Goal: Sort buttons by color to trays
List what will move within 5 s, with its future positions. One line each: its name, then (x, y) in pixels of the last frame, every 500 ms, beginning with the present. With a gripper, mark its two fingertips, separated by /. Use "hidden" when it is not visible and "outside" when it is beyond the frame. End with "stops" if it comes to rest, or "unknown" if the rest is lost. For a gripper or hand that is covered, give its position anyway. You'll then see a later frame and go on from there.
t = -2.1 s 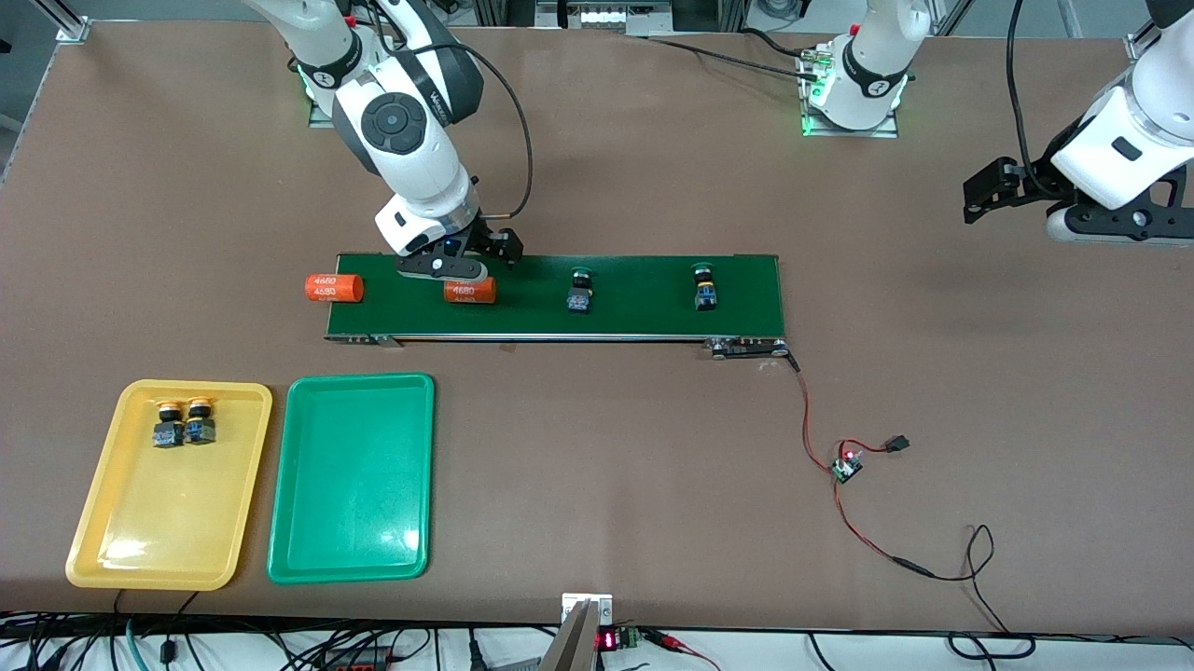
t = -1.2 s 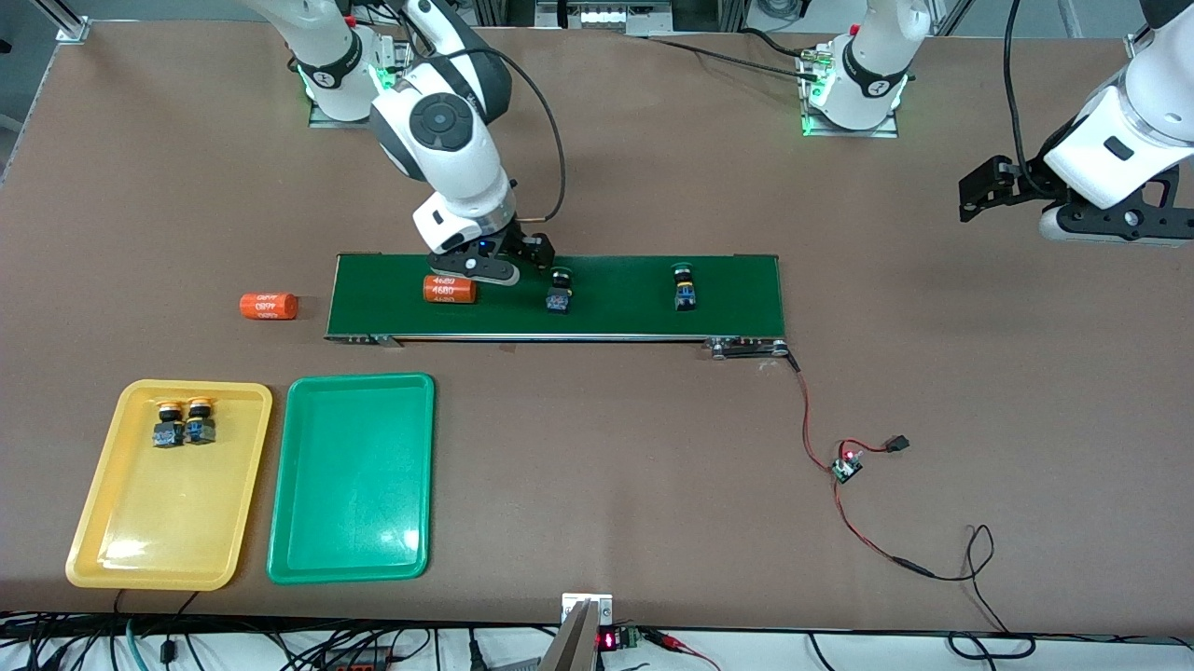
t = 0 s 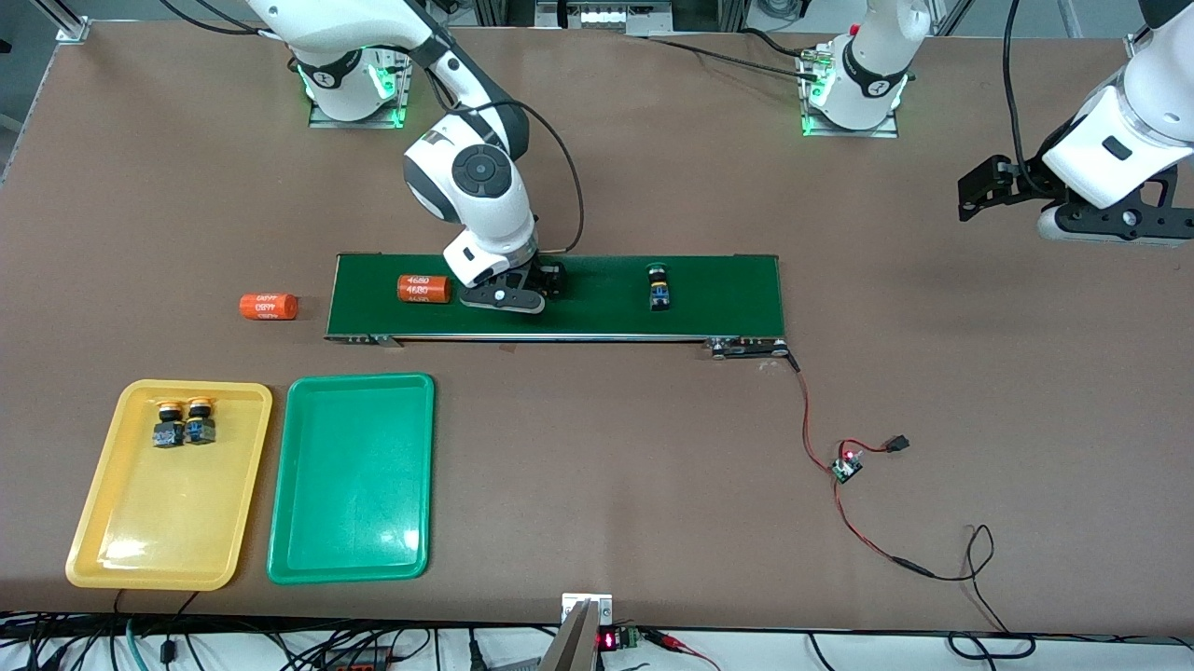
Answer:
green push button with black and blue body: (659, 287) (646, 287) (636, 287) (627, 287) (616, 287) (606, 287) (593, 287) (584, 287) (574, 287) (564, 287) (554, 287)
orange cylinder: (424, 289) (411, 288) (401, 287) (391, 287) (381, 287) (371, 287) (362, 287) (349, 289) (332, 287) (314, 285) (297, 283)
robot's right gripper: (501, 290)/(550, 295) (511, 301)/(533, 304) (464, 337)/(487, 339) (327, 395)/(351, 394) (295, 423)/(318, 421) (294, 430)/(326, 426) (304, 421)/(344, 418) (439, 330)/(481, 333) (482, 297)/(533, 301) (515, 272)/(566, 276) (527, 267)/(573, 270)

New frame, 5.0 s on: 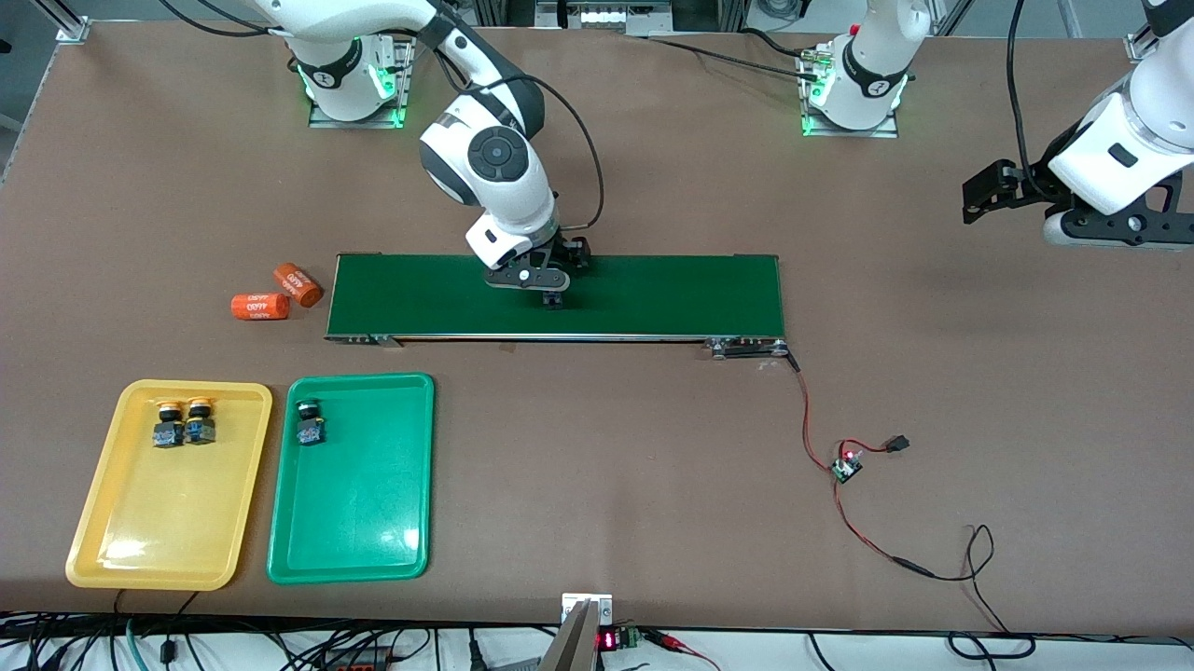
green push button with black and blue body: (554, 287) (542, 295) hidden hidden (358, 431) stops
robot's right gripper: (527, 267)/(573, 270) (535, 289)/(552, 290) (497, 329)/(515, 330) (374, 394)/(394, 394) (349, 431)/(367, 430) (335, 438)/(375, 436) (275, 417)/(333, 418) (164, 316)/(235, 319) (162, 293)/(230, 296) stops

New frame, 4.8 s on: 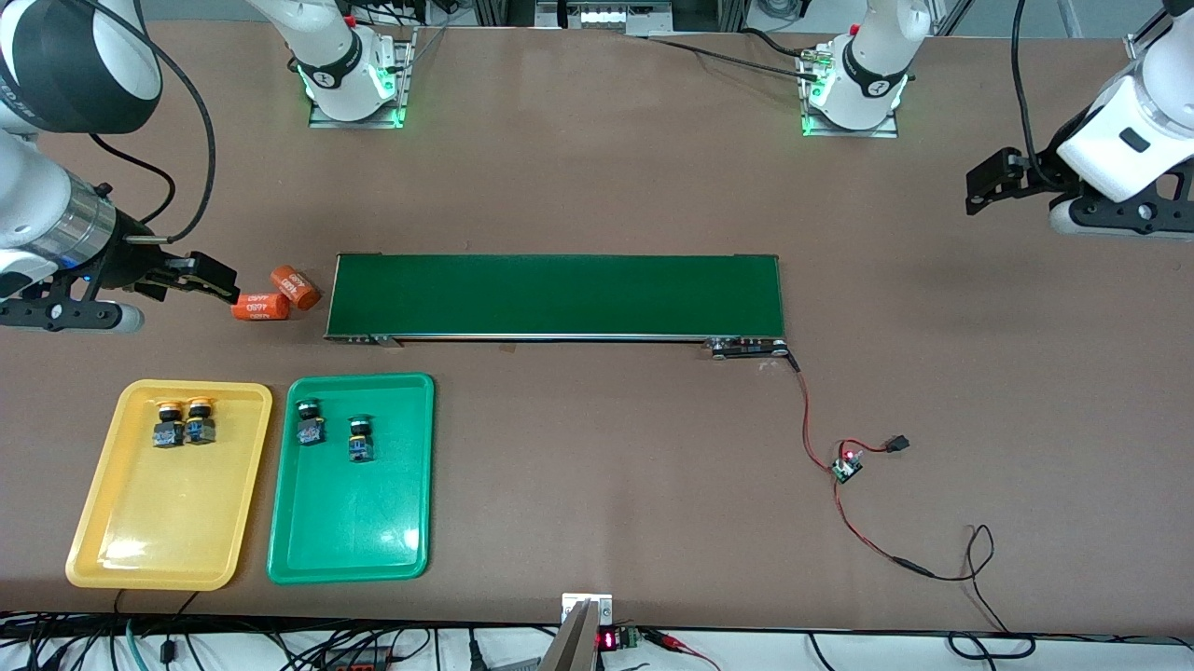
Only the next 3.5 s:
robot's left gripper: (970, 208)/(1046, 213) (974, 197)/(1050, 201) (972, 192)/(1048, 196) (974, 189)/(1051, 193) (977, 183)/(1054, 187) stops
robot's right gripper: (166, 295)/(233, 298) (164, 295)/(231, 298) (155, 276)/(224, 280) (118, 228)/(194, 231) (91, 226)/(171, 231) (97, 231)/(177, 237) (72, 231)/(151, 242) (55, 230)/(133, 243)

